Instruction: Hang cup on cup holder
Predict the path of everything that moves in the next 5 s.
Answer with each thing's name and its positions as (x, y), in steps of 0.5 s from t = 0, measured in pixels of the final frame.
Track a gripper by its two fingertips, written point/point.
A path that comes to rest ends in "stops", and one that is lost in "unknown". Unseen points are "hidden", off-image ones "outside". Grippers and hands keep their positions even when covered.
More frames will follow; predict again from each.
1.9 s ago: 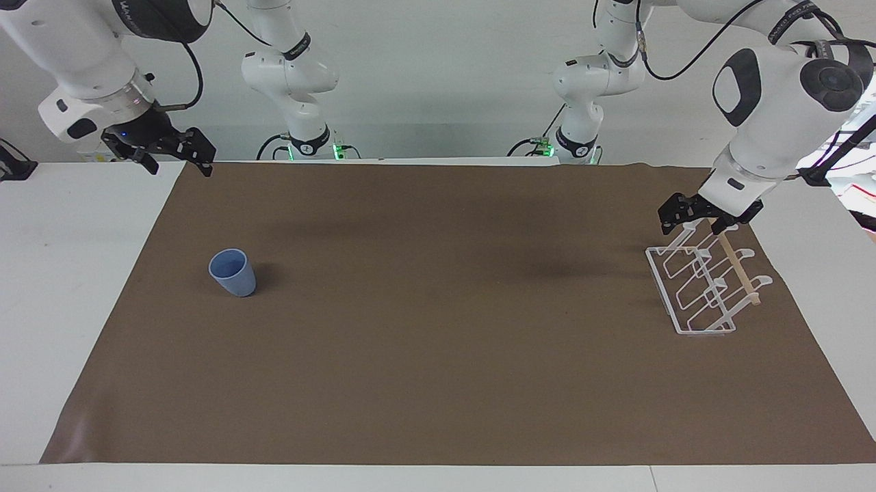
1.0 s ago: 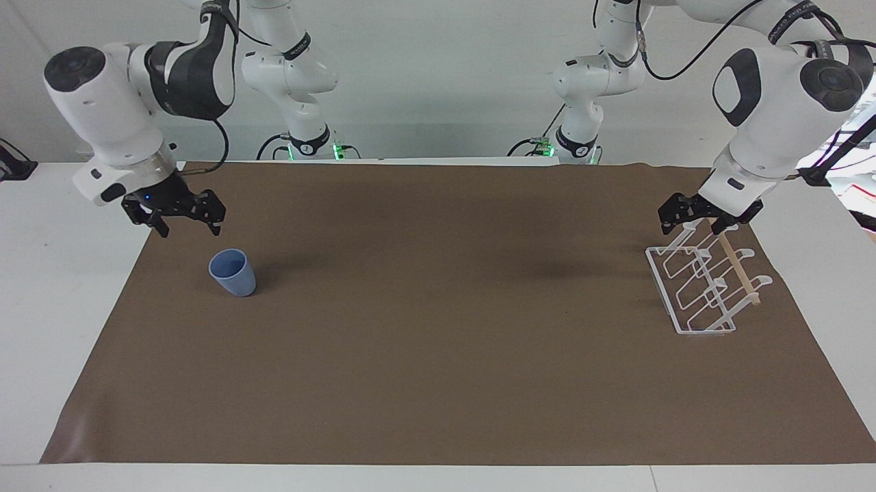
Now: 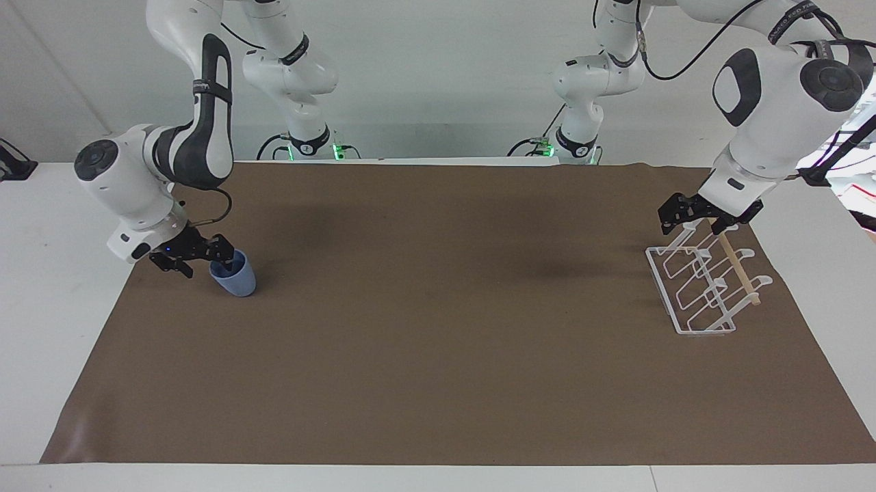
blue cup: (233, 272) (233, 272) (274, 250) (324, 224) (376, 203) (429, 182) (462, 174) (470, 176) stops
robot's left gripper: (668, 229)/(715, 229) (668, 229)/(715, 229) (664, 222)/(712, 222) (635, 229)/(672, 223) (586, 233)/(609, 214) (586, 233)/(609, 214) (575, 232)/(595, 210) (576, 227)/(587, 200) (551, 204)/(555, 170) (510, 188)/(505, 153) (513, 183)/(508, 148)
robot's right gripper: (193, 274)/(228, 268) (218, 276)/(225, 275) (245, 262)/(247, 261) (343, 227)/(343, 226) (439, 197)/(440, 196) (449, 175)/(449, 175) (466, 180)/(466, 179) stops

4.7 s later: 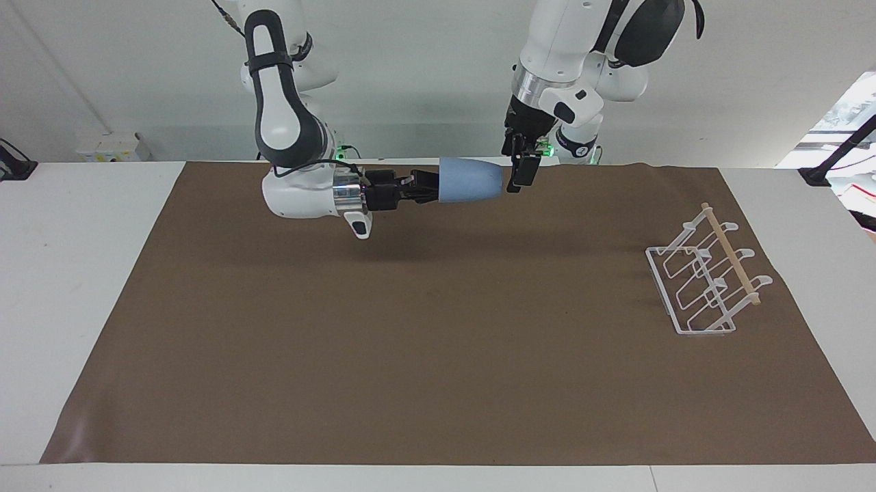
blue cup: (469, 179) (476, 182) (480, 186) (480, 188) (480, 189) (482, 189) (498, 196) (576, 220) (680, 238) (730, 257) (725, 265)
robot's left gripper: (515, 190)/(509, 155) (504, 174)/(500, 138) (483, 194)/(480, 160) (498, 220)/(492, 183) (496, 214)/(492, 188) (499, 214)/(494, 188) (511, 218)/(505, 192) (602, 238)/(597, 211) (714, 249)/(710, 219) (771, 264)/(762, 233) (763, 275)/(754, 245)
robot's right gripper: (465, 185)/(465, 184) (471, 186)/(471, 185) (474, 191)/(475, 190) (474, 192)/(474, 192) (473, 194)/(473, 193) (471, 196)/(474, 190) (432, 205)/(435, 193) (338, 219)/(345, 208) (237, 223)/(274, 213) (137, 183)/(191, 184) (147, 166)/(201, 167)

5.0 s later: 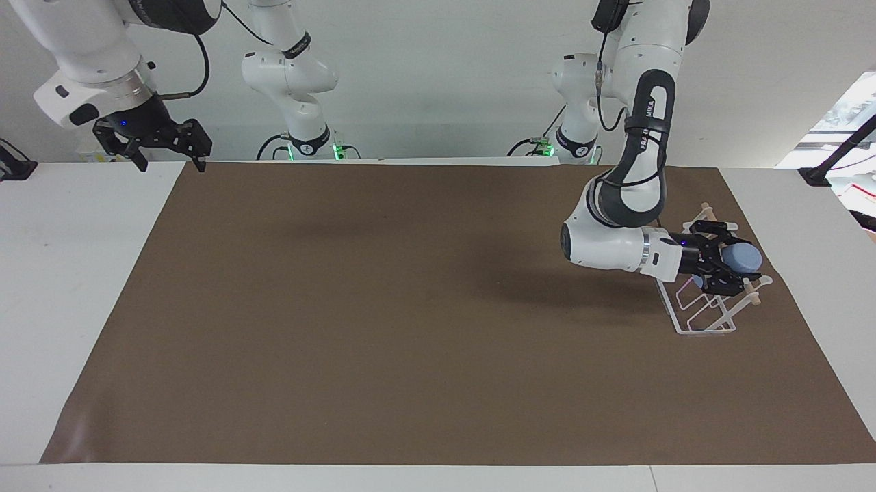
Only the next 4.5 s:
blue cup: (725, 265) (724, 276) (723, 279) (721, 284) (710, 294) stops
robot's left gripper: (763, 275)/(754, 245) (763, 287)/(755, 257) (762, 290)/(754, 260) (757, 296)/(749, 266) (751, 307)/(742, 267) (763, 290)/(758, 247) (751, 270)/(759, 229) (695, 257)/(715, 225) (666, 222)/(708, 207) (653, 197)/(700, 197)

